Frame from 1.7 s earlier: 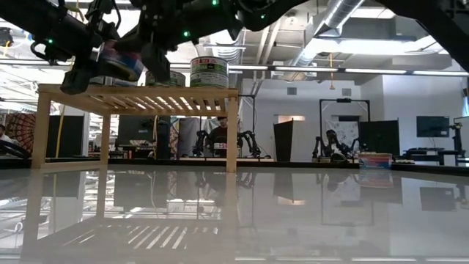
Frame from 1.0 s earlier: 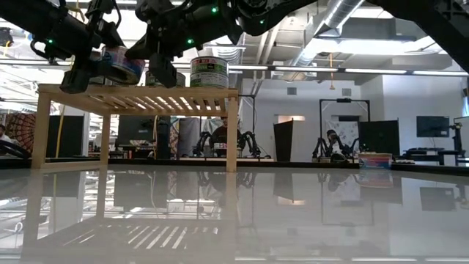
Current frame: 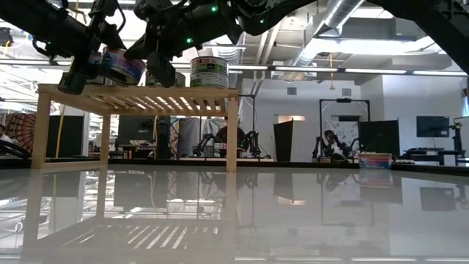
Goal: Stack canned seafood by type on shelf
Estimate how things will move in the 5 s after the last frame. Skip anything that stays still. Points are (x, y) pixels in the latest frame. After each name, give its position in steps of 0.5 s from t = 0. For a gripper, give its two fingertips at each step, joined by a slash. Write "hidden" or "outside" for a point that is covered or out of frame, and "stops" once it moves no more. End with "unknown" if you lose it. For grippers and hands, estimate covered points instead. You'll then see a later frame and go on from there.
blue and pink tuna can: (122, 65) (122, 66) (122, 66) (122, 66) (122, 67) (122, 68) (121, 71) (122, 74) stops
robot's left gripper: (128, 74)/(134, 57) (129, 75)/(134, 58) (128, 74)/(133, 57) (128, 73)/(133, 56) (130, 76)/(134, 57) (129, 79)/(134, 52) (131, 76)/(136, 48) (132, 71)/(136, 42) (130, 70)/(140, 38) (124, 81)/(140, 48) (117, 91)/(135, 67)
robot's right gripper: (131, 52)/(131, 52) (130, 52)/(130, 51) (130, 52)/(130, 51) (130, 52)/(130, 51) (129, 51)/(129, 50) (125, 49)/(126, 48) (132, 58)/(133, 57) (131, 58)/(131, 57) (127, 67)/(127, 66) (197, 140)/(197, 140) (284, 126)/(285, 126)

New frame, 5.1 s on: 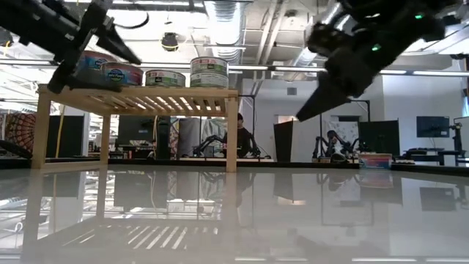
blue and pink tuna can: (375, 161) (375, 161) (375, 161) (375, 161) (364, 161) (337, 162) (292, 164) (269, 166) stops
robot's left gripper: (124, 86)/(141, 63) (149, 104)/(161, 85) (163, 112)/(171, 87) (171, 103)/(178, 86) (168, 107)/(176, 92) (169, 107)/(177, 92) (169, 109)/(178, 91) (169, 110)/(180, 91) (170, 112)/(182, 89) (196, 114)/(218, 93) (203, 122)/(233, 105)
robot's right gripper: (297, 120)/(298, 120) (321, 112)/(322, 112) (359, 129)/(359, 129) (361, 146)/(362, 146) (373, 162)/(373, 161) (347, 161)/(348, 161) (282, 147)/(283, 148) (263, 95)/(264, 96) (359, 91)/(359, 93) (358, 120)/(358, 121) (340, 137)/(341, 140)

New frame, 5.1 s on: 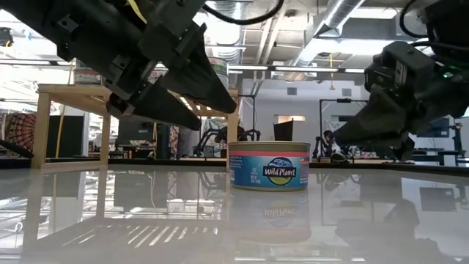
blue and pink tuna can: (269, 166) (269, 166) (269, 166) (269, 166) (268, 166) (268, 166) (271, 166) (274, 166) (289, 165) (289, 149) (296, 143)
robot's left gripper: (203, 124)/(233, 108) (206, 127)/(237, 112) (207, 139)/(239, 121) (205, 142)/(237, 126) (204, 143)/(238, 124) (205, 144)/(239, 124) (202, 163)/(242, 134) (195, 171)/(237, 139) (215, 164)/(257, 122) (218, 165)/(261, 119) (270, 182)/(304, 123)
robot's right gripper: (337, 137)/(338, 142) (325, 141)/(327, 146) (319, 126)/(319, 133) (296, 134)/(301, 148) (297, 142)/(305, 162) (287, 148)/(295, 162) (289, 151)/(293, 158) (293, 157)/(296, 162) (296, 160)/(297, 162) (300, 167)/(301, 168) (304, 164)/(305, 165)

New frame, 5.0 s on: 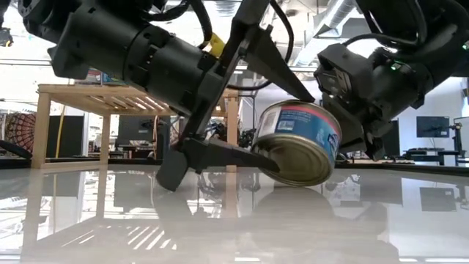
blue and pink tuna can: (296, 143) (300, 142) (284, 144) (269, 149) (192, 15) (153, 2) (130, 26) (124, 36) (122, 38) (122, 44) (123, 48)
robot's left gripper: (270, 183)/(304, 124) (267, 189)/(303, 136) (273, 184)/(296, 151) (273, 167)/(292, 142) (201, 28)/(213, 8) (155, 11)/outside (131, 34)/(141, 20) (126, 45)/(135, 31) (123, 48)/(133, 32) (121, 52)/(133, 39) (121, 55)/(134, 42)
robot's right gripper: (304, 164)/(305, 165) (310, 160)/(310, 161) (315, 156)/(315, 157) (350, 125)/(351, 127) (369, 148)/(370, 149) (364, 146)/(365, 147) (367, 146)/(368, 147) (368, 147)/(369, 147) (364, 146)/(365, 147) stops

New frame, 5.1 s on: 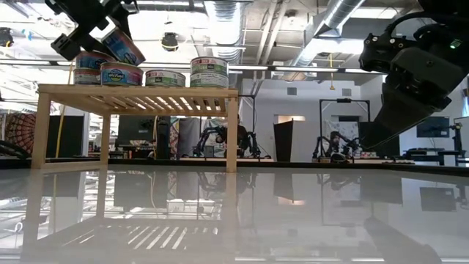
blue and pink tuna can: (122, 75) (122, 75) (123, 75) (125, 75) (130, 74) (129, 73) (129, 73) (130, 73) (131, 73) (131, 73) hidden
blue and pink tuna can: (123, 48) (123, 49) (124, 50) (127, 50) (134, 49) stops
robot's left gripper: (121, 55)/(133, 42) (123, 56)/(136, 43) (119, 62)/(138, 47) (121, 66)/(138, 49) (132, 60)/(145, 42) (128, 63)/(144, 45) (128, 61)/(144, 43) (126, 66)/(141, 50) stops
robot's right gripper: (364, 146)/(365, 147) (364, 146)/(365, 146) (364, 146)/(365, 147) (364, 146)/(365, 146) (364, 146)/(365, 146) (363, 144)/(363, 145) (362, 143)/(362, 144) (362, 143)/(363, 144) (326, 101)/(326, 104) (208, 79)/(209, 78) (126, 62)/(126, 62)

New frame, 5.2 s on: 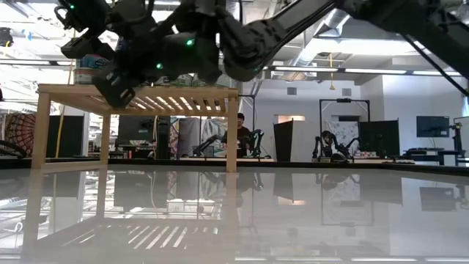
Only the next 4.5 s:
blue and pink tuna can: (137, 51) (137, 51) (137, 51) (133, 51) (129, 50) (128, 50) (129, 49) (129, 50) (130, 50) (158, 60)
robot's left gripper: (127, 68)/(143, 52) (127, 68)/(144, 52) (127, 69)/(145, 53) (121, 68)/(139, 52) (118, 68)/(134, 51) (117, 68)/(134, 52) (120, 68)/(138, 52) (119, 69)/(138, 52) (119, 64)/(137, 48) (125, 57)/(143, 40)
robot's right gripper: (112, 63)/(113, 63) (116, 72)/(116, 71) (121, 70)/(121, 69) (122, 69)/(122, 68) (119, 69)/(119, 69) (119, 59)/(119, 59) (122, 64)/(122, 64) (125, 47)/(126, 47) (127, 45)/(128, 44) (127, 43)/(127, 43)

